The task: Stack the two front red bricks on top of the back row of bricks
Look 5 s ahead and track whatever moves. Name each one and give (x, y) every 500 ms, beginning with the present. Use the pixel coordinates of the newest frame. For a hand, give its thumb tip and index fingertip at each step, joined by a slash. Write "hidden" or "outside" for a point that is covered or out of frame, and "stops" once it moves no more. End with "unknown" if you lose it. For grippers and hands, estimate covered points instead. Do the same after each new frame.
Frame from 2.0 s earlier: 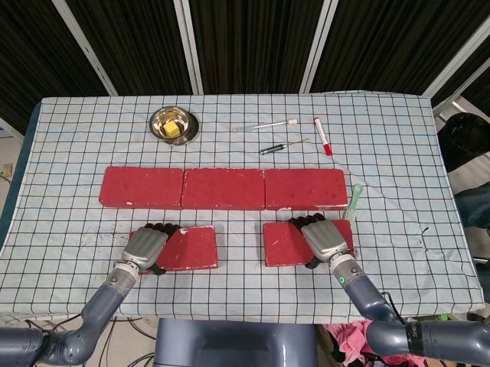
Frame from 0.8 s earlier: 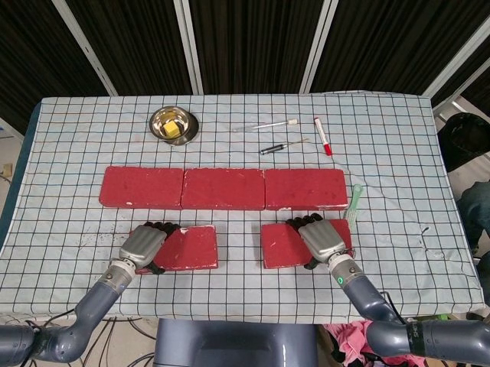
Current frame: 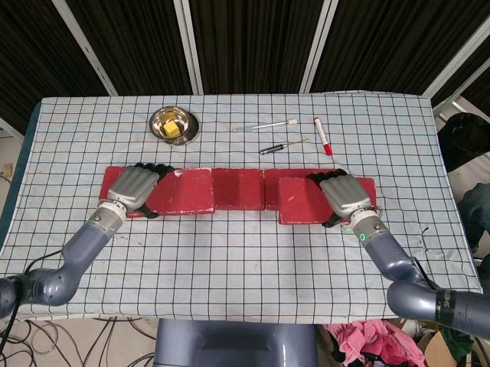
red brick with white chips: (167, 193) (177, 175) (182, 179) (179, 181) stops
red brick: (328, 200) (301, 179) (280, 184) (271, 184) stops
left robot hand: (156, 216)/(173, 169) (166, 195)/(184, 153) (171, 198)/(189, 157) stops
right robot hand: (323, 225)/(308, 177) (297, 200)/(283, 155) (277, 204)/(262, 161) (269, 203)/(253, 161) stops

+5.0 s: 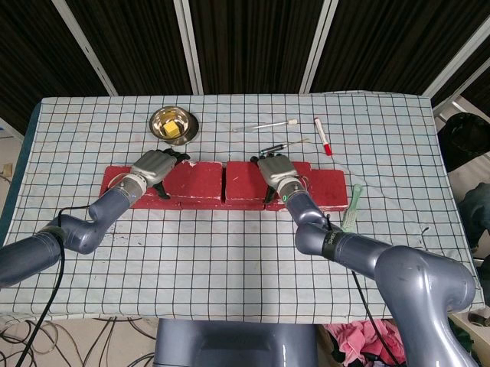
left robot hand: (168, 198)/(189, 158) (169, 198)/(190, 157) (168, 197)/(188, 156) (167, 197)/(187, 155) (167, 197)/(186, 155) (166, 197)/(185, 155) (164, 198)/(183, 155) (163, 199)/(182, 156) (162, 199)/(181, 155) (157, 198)/(176, 152) (133, 203)/(151, 156)
right robot hand: (266, 202)/(251, 159) (265, 203)/(250, 160) (265, 203)/(250, 159) (264, 203)/(249, 158) (263, 203)/(249, 157) (263, 204)/(249, 158) (263, 204)/(248, 159) (265, 204)/(249, 157) (266, 203)/(250, 156) (268, 203)/(253, 156) (277, 201)/(264, 152)

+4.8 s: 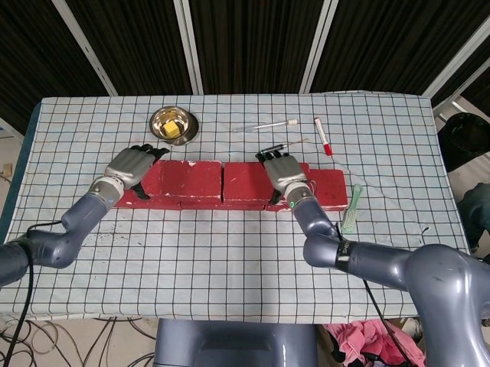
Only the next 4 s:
left robot hand: (149, 198)/(168, 151) (109, 210)/(126, 163) (102, 217)/(118, 172) (113, 219)/(131, 174) (118, 219)/(136, 174) (116, 218)/(134, 174) (111, 216)/(128, 170) (91, 225)/(101, 173) (70, 242)/(72, 188)
right robot hand: (270, 203)/(256, 155) (286, 198)/(278, 148) (296, 195)/(288, 145) (299, 195)/(291, 144) (299, 195)/(292, 144) (300, 195)/(293, 145) (311, 192)/(306, 140) (355, 203)/(355, 146) (396, 229)/(399, 169)

